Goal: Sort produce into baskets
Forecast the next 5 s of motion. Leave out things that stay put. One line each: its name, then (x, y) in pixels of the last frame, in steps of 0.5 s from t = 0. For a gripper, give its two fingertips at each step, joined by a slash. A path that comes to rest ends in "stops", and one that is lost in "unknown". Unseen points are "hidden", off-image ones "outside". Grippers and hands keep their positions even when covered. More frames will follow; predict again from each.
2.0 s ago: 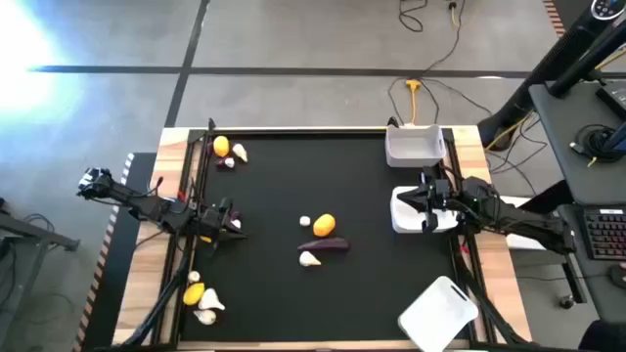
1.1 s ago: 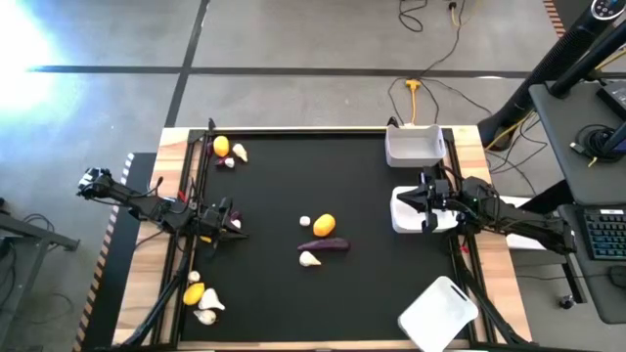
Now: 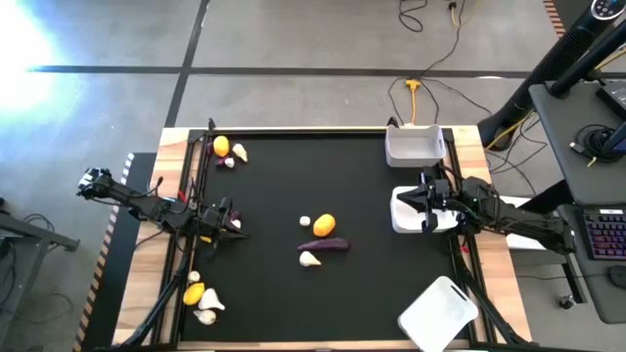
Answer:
left gripper: (247, 235)/(246, 238) (247, 235)/(246, 238) (247, 235)/(246, 238) (247, 224)/(247, 227) (247, 206)/(248, 209) (247, 188)/(249, 191) (257, 186)/(259, 191) (271, 202)/(273, 214) (289, 224)/(290, 239) (300, 236)/(299, 253) (303, 243)/(303, 262)

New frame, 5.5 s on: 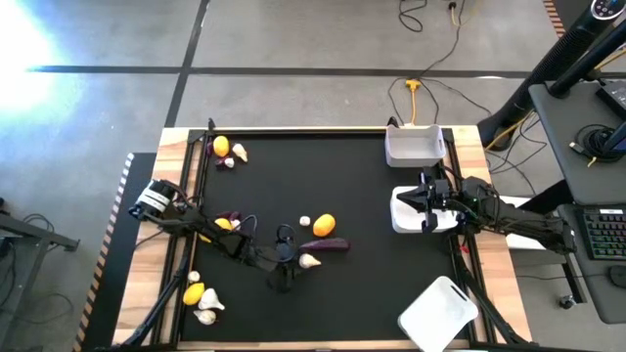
pointed garlic bulb: (309, 260) (324, 268) (339, 276) (354, 284) (358, 282) (358, 282) (358, 282) (358, 282) (358, 282) hidden hidden
left gripper: (307, 250)/(306, 270) (322, 259)/(321, 277) (338, 267)/(336, 284) (353, 276)/(350, 290) (361, 275)/(355, 289) (357, 268)/(354, 286) (343, 253)/(339, 276) (338, 240)/(338, 261) (315, 237)/(320, 258) (298, 233)/(310, 253) (297, 233)/(310, 253)
right gripper: (397, 195)/(397, 198) (397, 195)/(397, 198) (397, 195)/(397, 198) (397, 195)/(397, 198) (398, 193)/(398, 196) (402, 189)/(402, 193) (400, 223)/(402, 228) (369, 264)/(375, 273) (347, 278)/(359, 296) (350, 276)/(360, 290) (352, 276)/(360, 288)

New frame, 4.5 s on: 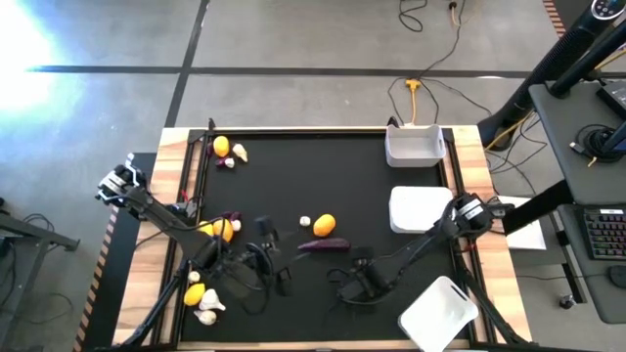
left gripper: (298, 233)/(310, 253) (297, 233)/(310, 253) (305, 223)/(317, 243) (307, 219)/(319, 240) (307, 219)/(319, 240) (305, 220)/(317, 240) (297, 224)/(308, 244) (289, 229)/(299, 249) (282, 226)/(292, 246) (279, 223)/(292, 240) (272, 217)/(285, 234)
right gripper: (350, 276)/(360, 290) (352, 276)/(360, 288) (386, 236)/(393, 249) (398, 210)/(402, 223) (398, 203)/(402, 218) (389, 202)/(393, 218) (356, 205)/(359, 223) (322, 209)/(326, 228) (304, 212)/(308, 229) (304, 215)/(307, 228) (310, 212)/(313, 223)

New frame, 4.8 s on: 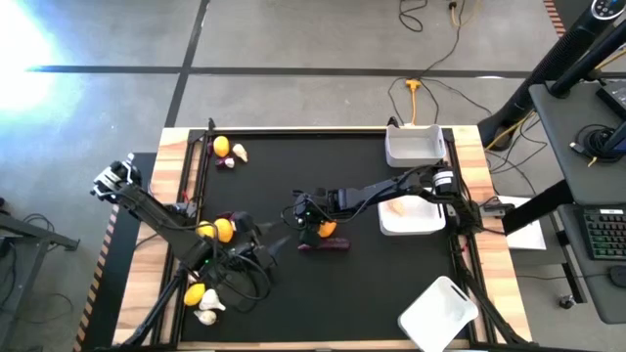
purple eggplant: (325, 245) (325, 245) (325, 245) (325, 245) (325, 245) (325, 245) (326, 247) (327, 255) stops
left gripper: (277, 221)/(291, 238) (265, 212)/(278, 230) (280, 200)/(291, 220) (290, 204)/(297, 224) (285, 203)/(293, 223) (270, 212)/(279, 230) stops
right gripper: (304, 216)/(307, 227) (320, 206)/(322, 217) (388, 212)/(392, 223) (394, 208)/(398, 219) (388, 194)/(392, 213) (349, 208)/(353, 228) (321, 215)/(327, 241) (323, 213)/(328, 235) (342, 185)/(344, 204) (384, 135)/(381, 153) (411, 124)/(405, 141)

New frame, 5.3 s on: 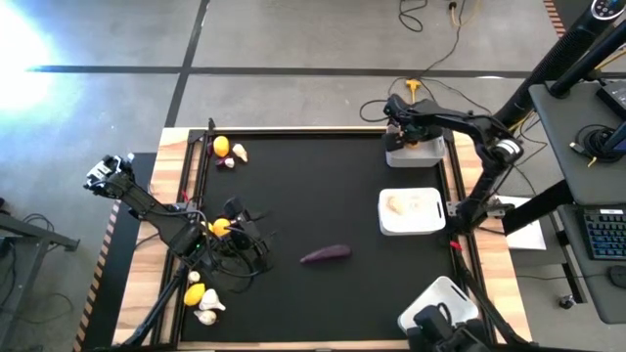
purple eggplant: (327, 253) (327, 253) (327, 253) (327, 253) (327, 255) (327, 257) (341, 270) hidden hidden hidden hidden
white plastic basket: (438, 315) (438, 315) (438, 315) (438, 315) (438, 315) (438, 315) (438, 315) (438, 315) (438, 315) (431, 313) (415, 298)
right gripper: (414, 130)/(407, 148) (412, 126)/(402, 149) (386, 174)/(384, 198) (358, 226)/(365, 249) (342, 244)/(350, 263) (332, 250)/(338, 264) (347, 265)/(352, 277) (433, 295)/(442, 304) (452, 305)/(461, 313) (430, 307)/(439, 316) (415, 298)/(423, 307)

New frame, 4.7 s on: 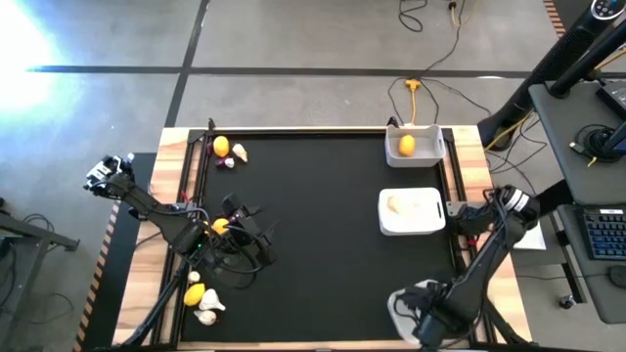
white plastic basket: (426, 310) (406, 288) (410, 289) (415, 289) (414, 292) (410, 296) stops
left gripper: (265, 206)/(277, 221) (265, 206)/(277, 221) (265, 206)/(277, 221) (265, 205)/(277, 221) (268, 202)/(278, 221) (278, 211)/(283, 233) (302, 256)/(297, 278) (295, 241)/(288, 262) (288, 226)/(280, 245) (280, 217)/(274, 237) (264, 214)/(258, 234)
right gripper: (424, 304)/(432, 313) (407, 292)/(416, 301) (412, 294)/(421, 303) (417, 295)/(426, 304) (409, 292)/(418, 307) (397, 290)/(404, 311) (402, 299)/(401, 318) (402, 300)/(402, 312) (403, 302)/(403, 306) stops

